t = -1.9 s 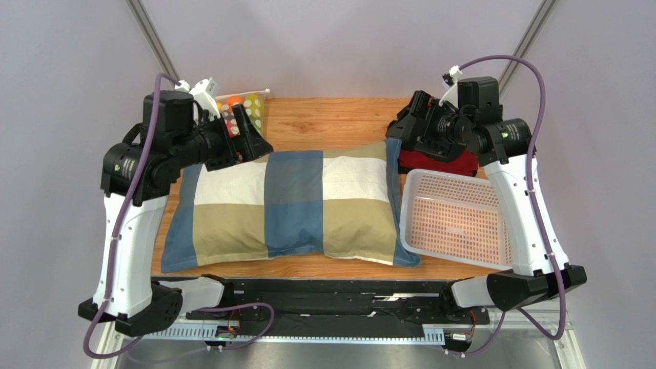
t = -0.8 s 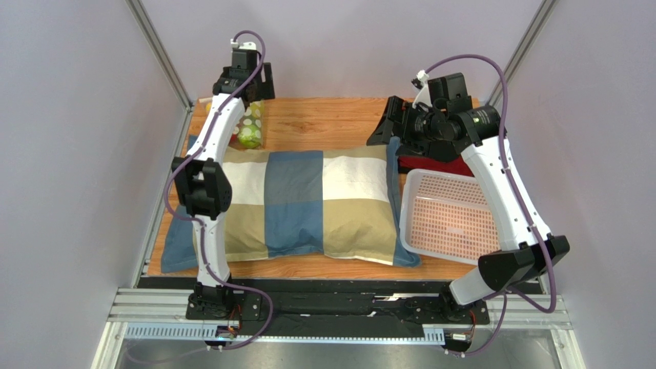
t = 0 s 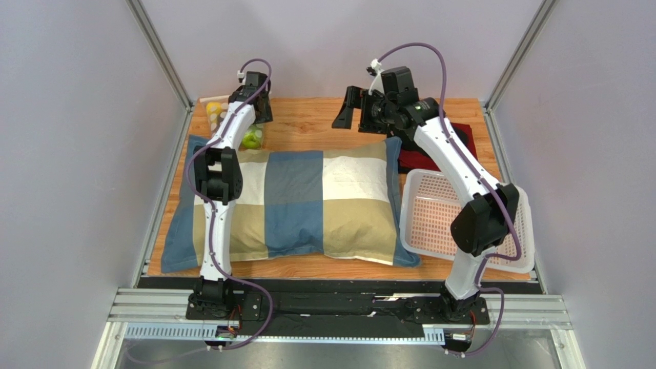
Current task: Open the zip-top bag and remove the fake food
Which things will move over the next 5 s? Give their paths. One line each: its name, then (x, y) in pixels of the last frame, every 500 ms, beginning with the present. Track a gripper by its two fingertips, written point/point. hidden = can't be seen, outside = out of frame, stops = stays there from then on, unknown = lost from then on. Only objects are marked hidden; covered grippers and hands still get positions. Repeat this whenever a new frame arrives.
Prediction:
clear polka-dot zip-top bag: (235, 122) (237, 122) (243, 123) (244, 123) (244, 123) (248, 123) (266, 122) (278, 121) stops
yellow fake pear: (214, 109) (215, 109) hidden hidden (222, 110) (227, 110) (243, 121) (253, 128) (254, 130) stops
fake orange: hidden hidden hidden hidden (244, 107) (245, 107) (259, 110) (269, 111) (269, 113) hidden hidden
green fake apple: (252, 137) (252, 136) (259, 138) (259, 138) (259, 138) (261, 138) (286, 134) (305, 131) stops
red fake fruit: hidden hidden (239, 140) (239, 140) (239, 140) (240, 140) (266, 139) (285, 139) stops
robot's left gripper: (246, 124)/(263, 121) (257, 124)/(257, 124) (269, 122)/(269, 122) (276, 105)/(281, 103) (212, 119)/(216, 116) (220, 121)/(222, 118) (262, 121)/(265, 118) (280, 125)/(283, 121) (276, 108)/(282, 105) (284, 118)/(291, 119) (287, 130)/(294, 132)
robot's right gripper: (334, 126)/(358, 130) (313, 118)/(336, 121) (296, 115)/(318, 119) (301, 114)/(322, 121) (303, 113)/(323, 120) (300, 111)/(319, 118) (299, 112)/(318, 118) (309, 112)/(329, 119) (311, 122)/(330, 129) (316, 125)/(334, 134) (321, 117)/(338, 126)

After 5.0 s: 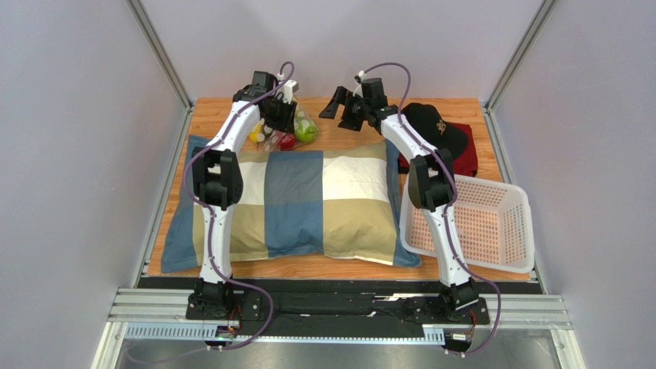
clear polka-dot zip-top bag: (279, 123) (277, 123) (285, 123) (286, 124) (285, 124) (283, 124) (292, 119) (317, 111) (310, 124) (310, 129) (309, 132)
green fake apple: (305, 131) (305, 131) (315, 135) (315, 135) (314, 135) (309, 137) (310, 126) (319, 113) (320, 125) (320, 130) (318, 136)
red fake fruit: (287, 141) (286, 140) (294, 143) (293, 142) (292, 141) (286, 142) (291, 139) (310, 130) (299, 138) (298, 138) (293, 142)
robot's left gripper: (287, 130)/(294, 133) (292, 131)/(292, 131) (313, 145)/(313, 145) (297, 125)/(299, 125) (255, 124)/(265, 117) (262, 115)/(268, 108) (274, 93)/(278, 86) (303, 86)/(308, 77) (300, 110)/(308, 106) (304, 111)/(315, 114) (310, 128)/(321, 132)
robot's right gripper: (320, 117)/(338, 126) (320, 117)/(338, 125) (323, 120)/(342, 127) (320, 118)/(337, 124) (310, 122)/(326, 127) (308, 125)/(309, 125) (310, 107)/(310, 107) (312, 91)/(312, 91) (325, 104)/(325, 104) (324, 111)/(324, 111) (325, 118)/(326, 119)

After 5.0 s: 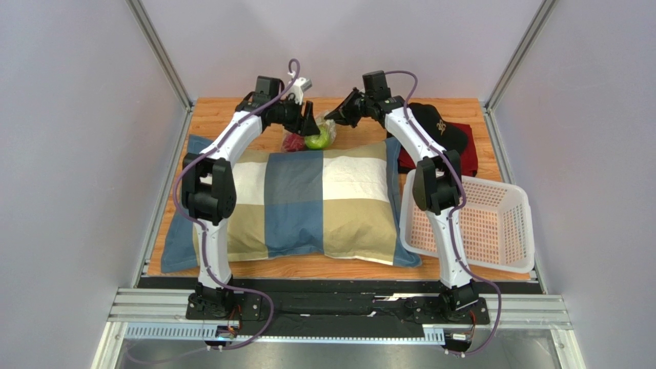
yellow fake pear: hidden (323, 131) (324, 130) (325, 128) (325, 128) (327, 128) (320, 126) (293, 121) (281, 117) (279, 124) (277, 130)
fake orange: hidden hidden hidden hidden hidden hidden hidden (301, 109) (299, 109) (298, 117) (298, 124)
green fake apple: (318, 136) (307, 140) (306, 142) (305, 141) (305, 139) (307, 138) (312, 138) (315, 141) (320, 140) (325, 139) (326, 139)
robot's left gripper: (310, 128)/(321, 132) (321, 116)/(331, 125) (317, 122)/(327, 129) (316, 132)/(316, 132) (315, 124)/(315, 124) (320, 121)/(320, 121) (321, 121)/(323, 122) (300, 100)/(306, 102) (300, 84)/(304, 89) (311, 94)/(314, 99) (309, 101)/(309, 101)
robot's right gripper: (325, 118)/(326, 119) (318, 121)/(319, 122) (318, 118)/(318, 119) (319, 107)/(327, 127) (343, 103)/(353, 127) (335, 116)/(344, 138) (334, 117)/(335, 119) (323, 98)/(323, 98) (313, 97)/(313, 97) (312, 103)/(312, 103) (316, 103)/(318, 102)

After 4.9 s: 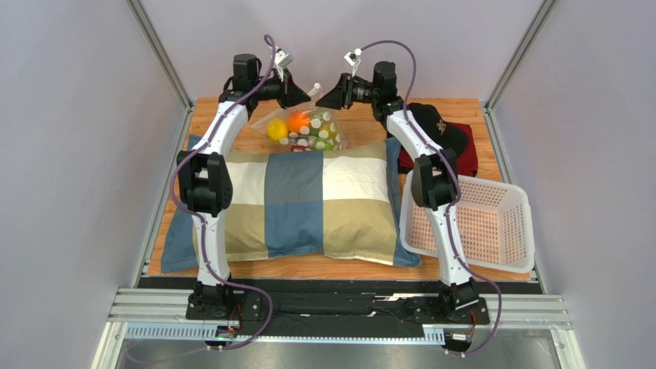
clear polka-dot zip-top bag: (302, 126) (301, 126) (301, 127) (300, 127) (300, 127) (300, 127) (302, 128) (313, 120) (315, 120) (323, 120) (326, 120)
yellow fake pear: (277, 129) (276, 131) (274, 136) (274, 136) (274, 134) (275, 132) (277, 134) (290, 134) (295, 137) (297, 128) (298, 124)
fake orange: (298, 122) (297, 128) (297, 130) (296, 131) (295, 130) (295, 129) (297, 136) (311, 129) (316, 129) stops
green fake apple: (326, 139) (327, 138) (326, 138) (326, 139) (327, 139) (327, 138) (327, 138) (332, 126) (333, 125) (345, 131) (351, 135)
red fake fruit: (300, 149) hidden hidden hidden hidden hidden hidden (314, 145) hidden (324, 144) (324, 144)
robot's left gripper: (311, 99)/(311, 99) (309, 103)/(309, 103) (308, 104)/(308, 104) (308, 95)/(312, 98) (311, 91)/(313, 93) (310, 92)/(310, 92) (302, 105)/(302, 105) (282, 127)/(282, 127) (274, 147)/(274, 147) (276, 105)/(280, 105) (284, 95)/(287, 93)
robot's right gripper: (315, 104)/(318, 102) (315, 93)/(315, 93) (314, 99)/(316, 98) (313, 99)/(313, 99) (311, 99)/(311, 99) (311, 97)/(311, 97) (312, 97)/(312, 97) (326, 83)/(326, 83) (331, 82)/(331, 82) (335, 84)/(335, 84) (333, 88)/(333, 88)

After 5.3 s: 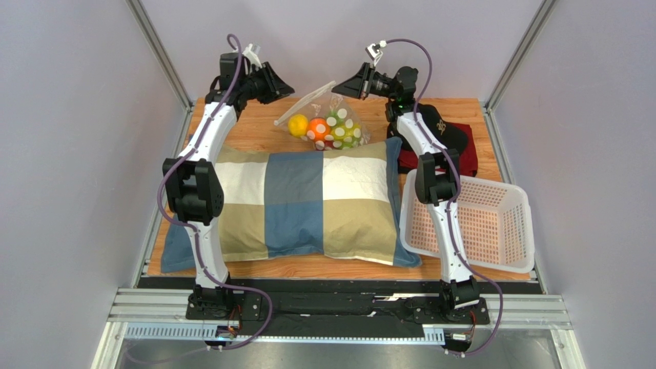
clear polka-dot zip-top bag: (326, 121) (326, 122) (325, 122) (322, 125) (306, 116) (293, 114) (312, 122) (313, 122) (315, 122) stops
yellow fake pear: (298, 125) (297, 126) (297, 127) (295, 131) (294, 129) (283, 122) (300, 131) (301, 129) (302, 129) (304, 128) (307, 125)
fake orange: (319, 129) (318, 130) (318, 131) (315, 134) (313, 129) (298, 128) (316, 138) stops
green fake apple: (351, 135) (351, 135) (350, 136) (349, 136) hidden hidden (330, 134) (329, 134) (330, 134) (331, 134) hidden
red fake fruit: (325, 145) (325, 146) hidden hidden (294, 146) (259, 118) hidden hidden hidden hidden hidden
robot's left gripper: (289, 93)/(293, 91) (295, 94)/(300, 96) (299, 99)/(305, 103) (309, 109)/(309, 109) (294, 91)/(294, 91) (300, 89)/(300, 89) (313, 93)/(313, 93) (321, 92)/(321, 92) (324, 94)/(324, 94) (325, 96)/(325, 96) (327, 99)/(327, 99)
robot's right gripper: (332, 89)/(332, 89) (331, 92)/(331, 92) (331, 93)/(331, 93) (326, 94)/(326, 94) (335, 72)/(348, 89) (327, 105)/(333, 109) (308, 115)/(321, 123) (302, 121)/(317, 128) (300, 126)/(314, 132) (298, 130)/(313, 133) (302, 134)/(317, 135)

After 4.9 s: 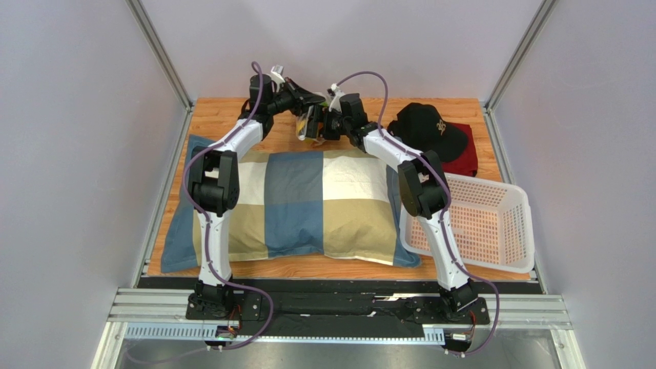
clear polka-dot zip-top bag: (318, 119) (320, 118) (315, 123) (311, 125) (312, 125) (316, 125) (328, 126) (331, 125) (326, 123) (317, 121) (312, 120)
yellow fake pear: (306, 125) (310, 123) (318, 118) (357, 122) (432, 202) (421, 235) stops
fake orange: (319, 136) (321, 135) (307, 133) (298, 135) (299, 135) (305, 139) (316, 139) (321, 139) (328, 138) (323, 138) (316, 138)
green fake apple: hidden hidden (334, 133) (327, 133) (328, 133) (333, 134) (347, 136) (347, 134) hidden hidden hidden
red fake fruit: hidden hidden hidden hidden hidden hidden hidden hidden (310, 132) (301, 130) (294, 127)
robot's left gripper: (325, 99)/(325, 99) (325, 97)/(325, 97) (313, 100)/(313, 100) (311, 100)/(311, 100) (312, 99)/(312, 99) (316, 99)/(316, 99) (327, 98)/(327, 98) stops
robot's right gripper: (300, 134)/(316, 135) (306, 131)/(319, 131) (312, 119)/(325, 123) (344, 120)/(359, 127) (422, 197)/(441, 208) (423, 207)/(452, 220) (367, 135)/(380, 137) (319, 120)/(328, 120) (311, 123)/(328, 123) (305, 124)/(320, 124) (301, 125)/(313, 125)

